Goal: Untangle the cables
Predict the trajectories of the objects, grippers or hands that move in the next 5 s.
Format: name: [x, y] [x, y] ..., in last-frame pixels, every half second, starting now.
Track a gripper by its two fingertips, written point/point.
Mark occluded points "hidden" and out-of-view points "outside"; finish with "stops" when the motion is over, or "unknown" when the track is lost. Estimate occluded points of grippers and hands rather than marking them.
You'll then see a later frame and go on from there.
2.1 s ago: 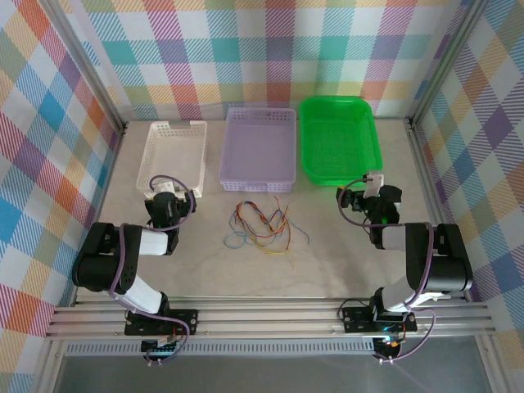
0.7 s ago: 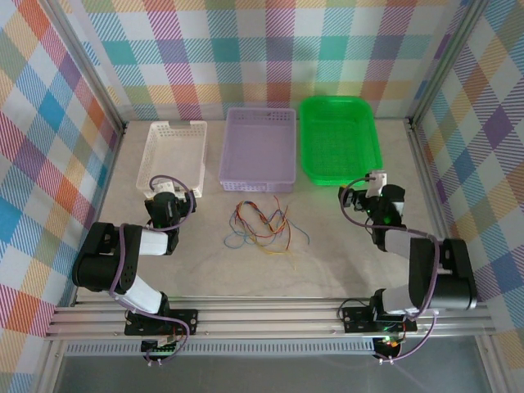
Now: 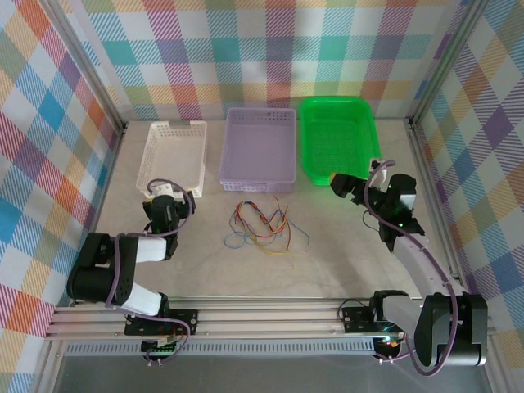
red cable: [264, 221] [264, 221] [264, 221] [264, 221] [264, 221] [264, 221] [263, 221] [260, 221] [253, 226] [245, 230] [239, 229]
blue cable: [257, 228] [257, 228] [257, 228] [257, 228] [257, 228] [257, 228] [257, 228] [253, 229] [245, 234] [236, 237] [230, 236]
yellow cable: [264, 233] [264, 233] [264, 233] [264, 233] [264, 233] [264, 233] [264, 233] [263, 234] [257, 243] [246, 255] [240, 259]
robot's left gripper: [157, 198]/[185, 193] [145, 192]/[174, 181] [135, 210]/[154, 185] [143, 216]/[170, 197] [150, 220]/[177, 202] [155, 220]/[181, 204] [158, 221]/[183, 205] [171, 227]/[194, 211] [190, 237]/[209, 221] [206, 241]/[219, 225] [212, 243]/[223, 231]
robot's right gripper: [332, 175]/[349, 179] [332, 183]/[345, 193] [292, 206]/[312, 207] [254, 227]/[277, 224] [251, 217]/[271, 217] [259, 221]/[275, 222] [259, 218]/[268, 219] [261, 217]/[262, 217] [254, 214]/[255, 214] [245, 216]/[246, 216] [237, 217]/[237, 217]

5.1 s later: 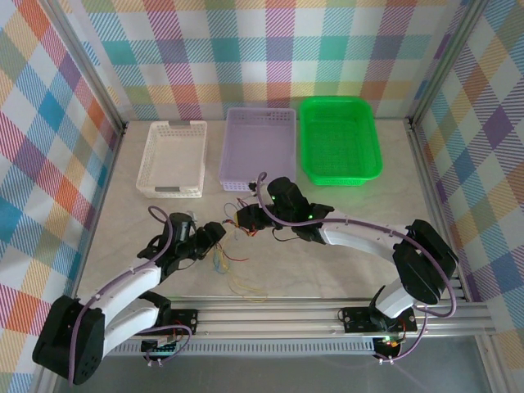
red cable: [238, 229] [237, 227] [240, 221] [249, 211] [255, 208] [256, 212] [258, 216] [264, 220] [267, 226] [266, 222] [266, 220]
blue cable: [229, 236] [227, 233] [234, 227] [244, 218] [251, 215] [253, 217] [253, 220] [254, 223] [260, 225] [256, 221] [256, 221]
yellow cable: [238, 260] [234, 253] [237, 241] [244, 230] [248, 227] [247, 230] [248, 232] [251, 234] [254, 234] stops
robot's left gripper: [214, 242]/[224, 232] [222, 232]/[222, 232] [219, 215]/[220, 214] [235, 198]/[236, 197] [244, 196]/[245, 196] [240, 200]/[241, 200] [244, 205]/[245, 205] [245, 205]/[246, 205] [249, 201]/[250, 201] stops
robot's right gripper: [235, 217]/[235, 217] [234, 220]/[235, 220] [261, 213]/[269, 212] [265, 208]/[282, 206] [260, 209]/[277, 206] [268, 205]/[270, 205] [282, 202]/[285, 201] [286, 210]/[302, 207] [270, 217]/[283, 215] [258, 221]/[269, 218] [251, 227]/[261, 223]

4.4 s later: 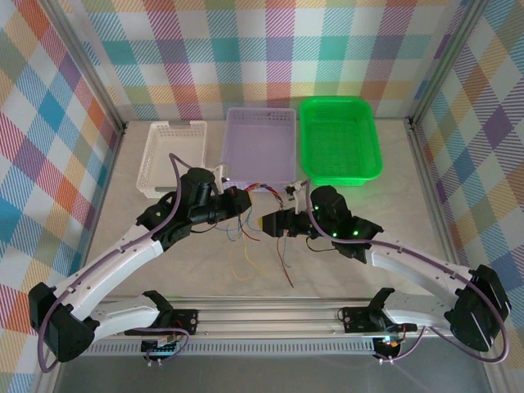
red cable: [266, 222] [266, 220] [265, 218] [264, 219] [261, 225] [257, 233] [256, 238] [270, 241] [285, 250] [291, 247] [294, 242]
blue cable: [256, 221] [256, 221] [256, 220] [255, 222] [255, 225] [255, 228] [257, 230] [272, 237] [287, 247] [295, 246] [296, 241]
yellow cable: [255, 233] [256, 233] [257, 234] [257, 236] [254, 239] [248, 241] [245, 242] [259, 247] [273, 254] [279, 252] [283, 249]
robot's left gripper: [250, 199]/[251, 198] [250, 199]/[250, 198] [250, 199]/[250, 199] [249, 200]/[250, 199] [248, 201]/[249, 200] [245, 204]/[247, 201] [239, 213]/[243, 210] [235, 228]/[244, 225] [242, 238]/[251, 235] [261, 235]/[270, 232] [269, 232]/[270, 232]
robot's right gripper: [259, 221]/[270, 218] [252, 225]/[263, 221] [246, 230]/[258, 224] [243, 220]/[255, 214] [242, 223]/[249, 219] [260, 217]/[260, 217] [294, 206]/[294, 205] [299, 193]/[299, 193] [286, 174]/[287, 174] [280, 162]/[281, 162] [276, 159]/[276, 159]

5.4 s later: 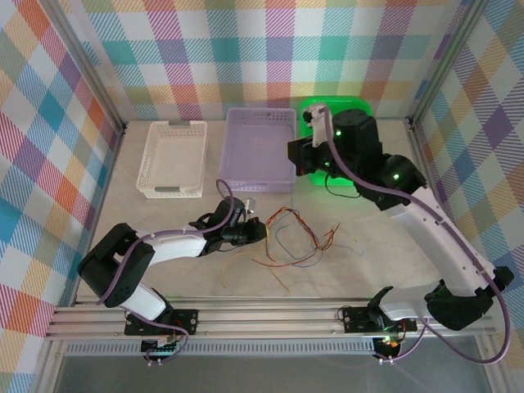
red cable: [296, 237] [274, 233] [256, 224] [251, 221] [255, 225] [259, 229] [255, 226] [254, 222] [250, 220] [249, 219] [245, 218]
blue cable: [299, 231] [291, 209] [284, 189] [281, 190] [275, 207] [270, 224] [273, 217] [279, 211] [278, 211] stops
yellow cable: [278, 251] [260, 247] [245, 246] [240, 249] [248, 248] [255, 246] [250, 242] [245, 237] [240, 234] [238, 233] [234, 229]
robot's left gripper: [267, 232]/[267, 232] [242, 236]/[243, 236] [224, 239]/[224, 238] [213, 240]/[213, 240] [217, 229]/[218, 229] [229, 218]/[230, 218] [235, 206]/[236, 206] [237, 199]/[237, 199] [235, 196]/[235, 196] stops
robot's right gripper: [288, 144]/[289, 144] [331, 108]/[332, 108] [363, 80]/[363, 80] [388, 80]/[389, 80] [336, 137]/[339, 137] [264, 208]/[280, 201] [241, 241]/[252, 232] [230, 247]/[241, 239] [225, 239]/[235, 234] [221, 238]/[231, 231] [217, 230]/[220, 229]

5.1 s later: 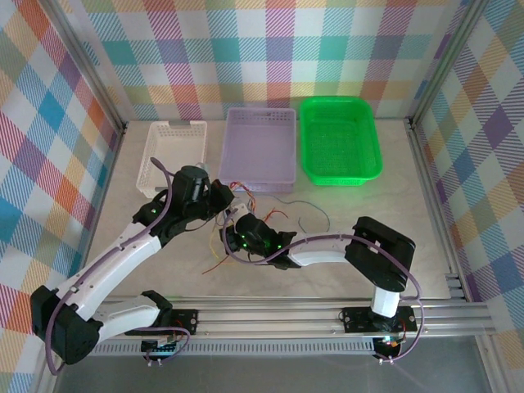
red cable: [244, 218] [236, 225] [234, 223] [234, 223] [235, 221] [238, 215] [246, 209] [263, 202] [269, 206] [254, 216] [251, 206]
blue cable: [274, 210] [267, 212] [265, 211] [265, 211] [266, 211] [264, 209] [257, 205] [268, 203] [268, 204] [262, 206] [261, 207]
yellow cable: [233, 228] [228, 227] [226, 227] [226, 227] [228, 225] [236, 224] [266, 226] [311, 222] [324, 227] [337, 224] [326, 221]
robot's left gripper: [231, 194]/[232, 194] [226, 195]/[226, 195] [229, 195]/[229, 195] [230, 195]/[230, 194] [231, 195]/[231, 195] [229, 194]/[229, 194] [204, 188]/[205, 188] [186, 183]/[187, 183] [154, 180]/[154, 180] [121, 182]/[122, 182] [136, 177]/[137, 177]
robot's right gripper: [221, 230]/[222, 230] [245, 235]/[248, 234] [201, 247]/[215, 240] [193, 239]/[209, 233] [195, 227]/[207, 224] [223, 226]/[223, 226] [285, 226]/[285, 227] [341, 220]/[341, 220] [360, 224]/[361, 225] [368, 227]/[368, 227] [350, 224]/[351, 225]

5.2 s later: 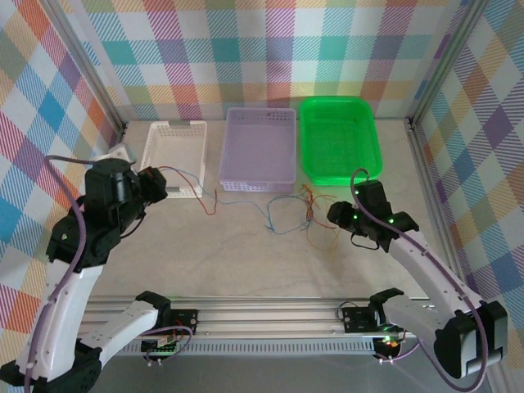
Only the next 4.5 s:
red cable: [251, 201] [246, 215] [246, 218] [246, 218] [248, 219] [255, 228] [257, 230] [260, 233] stops
blue cable: [261, 207] [254, 219] [254, 222] [255, 223] [255, 218] [260, 214] [267, 201] [275, 188] [291, 178] [296, 174]
yellow cable: [322, 219] [291, 238] [286, 243] [286, 243] [287, 244] [292, 247] [295, 248] [297, 248] stops
robot's left gripper: [158, 174]/[159, 174] [190, 179]/[190, 178] [211, 178]/[211, 178] [217, 176]/[218, 176] [214, 176]/[215, 176] [218, 188]/[221, 187] [220, 201]/[228, 199] [233, 210]/[244, 207] [235, 217]/[252, 213] [241, 227]/[259, 224]
robot's right gripper: [333, 213]/[344, 218] [298, 190]/[315, 190] [237, 205]/[251, 195] [223, 216]/[237, 206] [241, 199]/[242, 199] [271, 173]/[272, 172] [298, 125]/[299, 124] [301, 81]/[301, 81] [338, 63]/[339, 63] [358, 50]/[358, 50]

